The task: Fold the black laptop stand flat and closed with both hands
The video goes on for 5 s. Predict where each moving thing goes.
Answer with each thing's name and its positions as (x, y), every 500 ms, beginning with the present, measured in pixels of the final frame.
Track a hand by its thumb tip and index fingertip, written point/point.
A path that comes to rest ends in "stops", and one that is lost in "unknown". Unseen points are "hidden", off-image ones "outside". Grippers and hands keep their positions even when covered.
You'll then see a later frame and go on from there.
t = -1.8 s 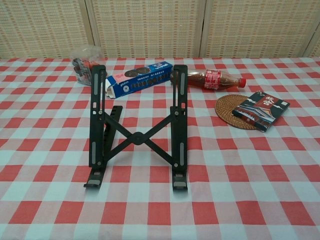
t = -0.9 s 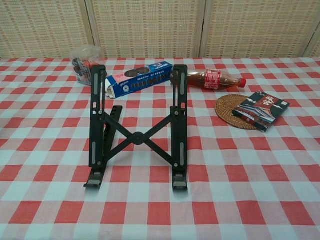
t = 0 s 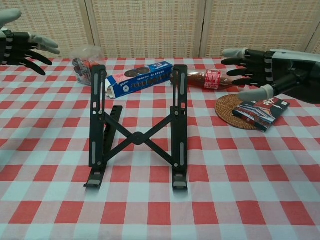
black laptop stand: (138, 131) (138, 131) (138, 131) (136, 133) (130, 136) (129, 141) (128, 145) (127, 147) (127, 149) stops
left robot hand: (21, 13)/(58, 47) (42, 20)/(77, 55) (60, 25)/(94, 62) (59, 19)/(98, 61) (34, 3)/(82, 55) (10, 16)/(64, 71) (0, 26)/(56, 83) (0, 31)/(58, 87) (13, 41)/(68, 96) (29, 51)/(81, 102) (20, 66)/(73, 95)
right robot hand: (238, 96)/(223, 53) (209, 96)/(199, 61) (187, 95)/(180, 66) (182, 97)/(173, 65) (192, 110)/(167, 65) (210, 134)/(167, 77) (211, 156)/(164, 94) (206, 172)/(162, 111) (203, 178)/(161, 117) (200, 174)/(158, 114) (197, 144)/(155, 86)

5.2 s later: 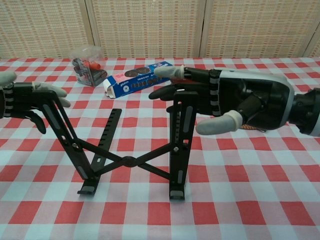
black laptop stand: (127, 150) (127, 150) (127, 150) (127, 150) (127, 149) (127, 149) (124, 148) stops
left robot hand: (15, 76)/(66, 94) (43, 160)/(78, 125) (69, 164)/(82, 139) (78, 166)/(86, 145) (81, 164)/(89, 155) (81, 164)/(89, 155) (78, 163)/(84, 155) stops
right robot hand: (197, 129)/(154, 72) (210, 101)/(174, 53) (214, 101)/(178, 54) (217, 102)/(182, 56) (218, 106)/(183, 59) (218, 122)/(183, 73) (202, 154)/(177, 112) (183, 169)/(173, 130) (180, 168)/(174, 135) (180, 169)/(173, 137) (177, 170)/(170, 137)

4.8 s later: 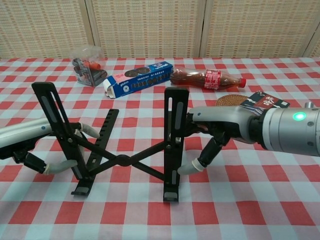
black laptop stand: (121, 149) (122, 148) (121, 148) (126, 142) (132, 149) (134, 151) (134, 151) (134, 151) (134, 151) (131, 151) (129, 150)
left robot hand: (77, 163)/(83, 155) (78, 163)/(83, 155) (68, 154)/(89, 133) (44, 142)/(70, 108) (32, 121)/(63, 82) (51, 113)/(81, 74) (77, 122)/(107, 86) (87, 127)/(117, 93) (91, 130)/(119, 95) (94, 131)/(121, 96) (95, 131)/(122, 95)
right robot hand: (178, 171)/(170, 137) (175, 167)/(169, 138) (163, 156)/(148, 128) (158, 127)/(148, 85) (175, 89)/(167, 38) (188, 121)/(148, 60) (188, 147)/(137, 92) (187, 154)/(137, 106) (186, 160)/(134, 118) (178, 161)/(126, 121) (174, 160)/(122, 119)

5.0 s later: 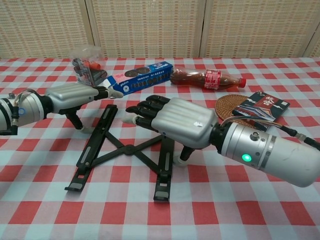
left robot hand: (95, 131)/(122, 95) (99, 133)/(126, 97) (103, 133)/(131, 95) (91, 124)/(117, 86) (69, 117)/(95, 78) (60, 116)/(84, 76) (57, 116)/(81, 76) (57, 117)/(81, 77) (58, 118)/(83, 78) (55, 111)/(77, 70) outside
right robot hand: (174, 160)/(122, 119) (166, 160)/(115, 117) (156, 161)/(105, 117) (151, 163)/(95, 120) (152, 160)/(86, 139) (153, 166)/(86, 156) (151, 170)/(86, 163) (147, 170)/(95, 164) (141, 168)/(107, 161) (147, 147)/(92, 127) (214, 111)/(168, 76)

